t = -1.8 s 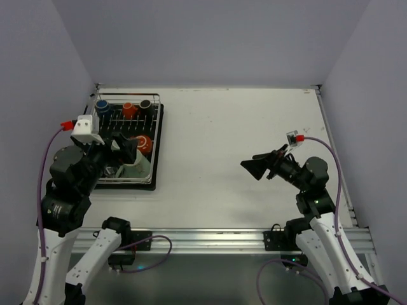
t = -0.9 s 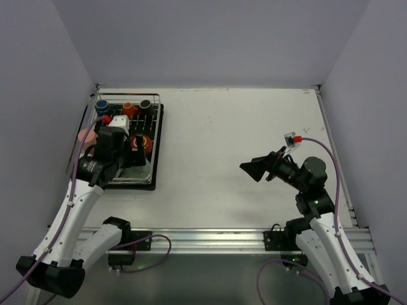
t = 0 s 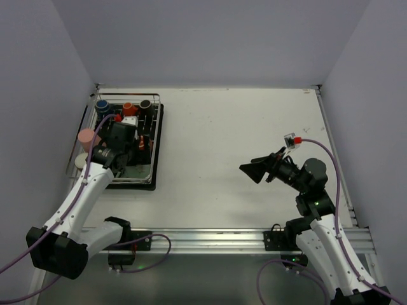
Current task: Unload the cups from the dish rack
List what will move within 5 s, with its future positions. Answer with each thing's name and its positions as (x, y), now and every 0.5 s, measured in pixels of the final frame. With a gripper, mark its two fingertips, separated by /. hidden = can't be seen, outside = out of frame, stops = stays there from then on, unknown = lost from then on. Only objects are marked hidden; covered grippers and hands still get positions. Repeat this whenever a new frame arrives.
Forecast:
large pale green mug: (135, 165) (135, 165) (134, 164) (129, 157) (134, 146) (164, 139) (181, 140) (192, 137) (214, 128) (230, 124) (230, 125)
robot's left gripper: (124, 160)/(148, 159) (125, 161)/(145, 159) (120, 159)/(141, 156) (112, 153)/(134, 150) (111, 140)/(133, 136) (149, 132)/(164, 131) (165, 134)/(176, 136) (169, 135)/(179, 138) (123, 131)/(147, 129) (118, 147)/(142, 143) (102, 159)/(126, 149)
robot's right gripper: (241, 166)/(251, 161) (240, 166)/(250, 161) (225, 173)/(233, 169) (204, 171)/(211, 167) (185, 167)/(188, 163) (182, 161)/(185, 156) (183, 155)/(187, 148) (188, 147)/(188, 147) (221, 124)/(222, 123) (220, 129)/(221, 128) (221, 131)/(223, 130)

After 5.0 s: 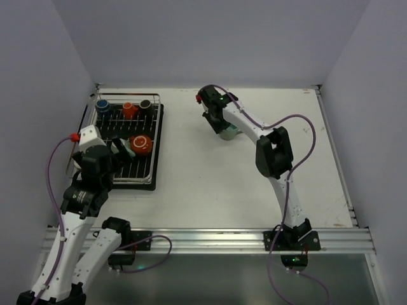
clear glass: hidden hidden hidden hidden hidden (116, 165) (147, 149) (165, 146) (174, 150) (192, 143) (245, 123)
robot's left gripper: (101, 160)/(125, 149) (99, 171)/(120, 157) (96, 173)/(115, 157) (98, 169)/(115, 154) (99, 166)/(109, 156) (100, 167)/(114, 155) (132, 143)/(143, 137) (156, 139)/(160, 140) (163, 145)/(167, 146) (155, 137)/(168, 138) (141, 148)/(161, 153)
robot's right gripper: (221, 131)/(224, 129) (211, 121)/(231, 110) (214, 128)/(235, 118) (213, 137)/(232, 127) (212, 139)/(231, 130) (205, 143)/(220, 136) (192, 158)/(199, 152) (185, 157)/(191, 152) (177, 157)/(180, 151) (186, 148)/(186, 148) (263, 108)/(265, 108)

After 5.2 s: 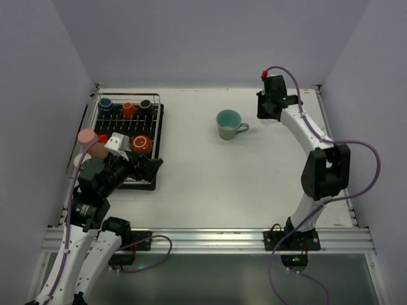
clear glass: (268, 114) (264, 128) stops
cream cup with brown band: (86, 165) (86, 165) (86, 165) (86, 165) (86, 165) hidden hidden (94, 166) (121, 146) (155, 143) (169, 145)
robot's left gripper: (143, 154)/(162, 160) (146, 156)/(165, 162) (142, 154)/(162, 159) (109, 148)/(133, 141) (82, 167)/(103, 151) (73, 173)/(92, 157) (73, 170)/(90, 156) (79, 168)/(94, 156) (107, 144)/(122, 136) (152, 134)/(158, 136) (163, 141)/(165, 144)
robot's right gripper: (261, 115)/(262, 115) (256, 128)/(258, 128) (254, 129)/(263, 129) (250, 114)/(267, 115) (230, 143)/(244, 141) (229, 143)/(243, 140) (228, 144)/(241, 141) (227, 146)/(239, 142) (225, 146)/(236, 142) (197, 162)/(200, 157) (178, 150)/(178, 144)

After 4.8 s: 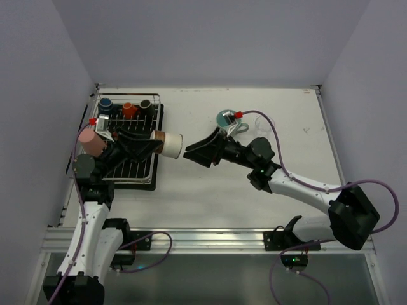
cream cup with brown band: (167, 144) (172, 145) (217, 119) (286, 115) (292, 129) (291, 132) hidden hidden (291, 132) stops
pink tumbler: (93, 144) (93, 144) (93, 144) (93, 144) (93, 144) (93, 144) (93, 144) (93, 144) (93, 144) (93, 144) (113, 121)
robot's left gripper: (158, 136)/(161, 140) (163, 141)/(164, 145) (156, 135)/(169, 145) (163, 157)/(177, 171) (161, 157)/(177, 170) (160, 156)/(176, 168) (128, 138)/(152, 136) (78, 142)/(101, 128) (79, 143)/(101, 130) (83, 144)/(98, 135) (72, 124)/(89, 114)
robot's right gripper: (184, 155)/(186, 149) (174, 148)/(174, 147) (212, 119)/(212, 119) (296, 107)/(297, 107) (286, 130)/(286, 130) (280, 124)/(289, 126) (251, 121)/(269, 123) (231, 145)/(245, 142) (230, 147)/(242, 143) (230, 147)/(243, 144) (226, 150)/(236, 146)

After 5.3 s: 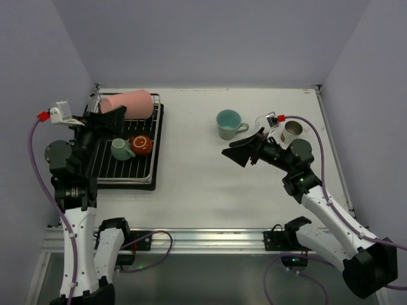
pink tumbler: (127, 105) (169, 132) (180, 140) (206, 139) (233, 144) (229, 144) (226, 145) stops
robot's left gripper: (111, 109)/(124, 107) (160, 133)/(163, 137) (165, 137)/(168, 142) (134, 132)/(154, 134) (122, 149)/(144, 146) (118, 151)/(140, 147) (118, 153)/(140, 148) (116, 153)/(137, 144) (109, 151)/(127, 139) (109, 155)/(126, 143) (105, 153)/(119, 143)
robot's right gripper: (223, 151)/(229, 145) (193, 147)/(195, 141) (189, 145)/(189, 145) (211, 143)/(212, 143) (230, 152)/(230, 152) (226, 152)/(226, 152) (217, 151)/(221, 148) (211, 144)/(228, 134) (223, 151)/(241, 141) (219, 152)/(236, 141) (215, 154)/(231, 144)

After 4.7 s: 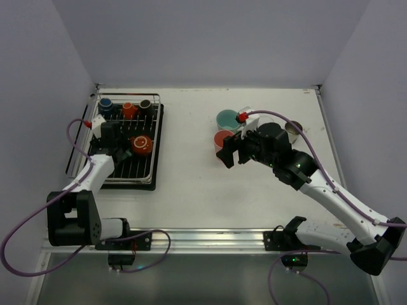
small green mug with flower: (119, 149) (118, 148) (144, 133) (159, 142) (163, 149) (183, 142) (237, 143) (257, 148) (256, 154) stops
robot's left gripper: (110, 152)/(123, 144) (103, 153)/(117, 142) (132, 127)/(145, 124) (160, 140)/(165, 148) (163, 143)/(166, 151) (161, 140)/(169, 151) (128, 138)/(150, 140) (122, 151)/(144, 149) (123, 152)/(145, 149) (126, 154)/(147, 147) (129, 149)/(148, 140)
robot's right gripper: (217, 153)/(234, 142) (213, 157)/(228, 147) (203, 152)/(211, 147) (183, 140)/(185, 140) (170, 144)/(169, 143) (172, 143)/(172, 143) (248, 127)/(248, 127) (249, 147)/(249, 147) (244, 148)/(247, 148) (243, 140)/(255, 140) (241, 145)/(255, 144)

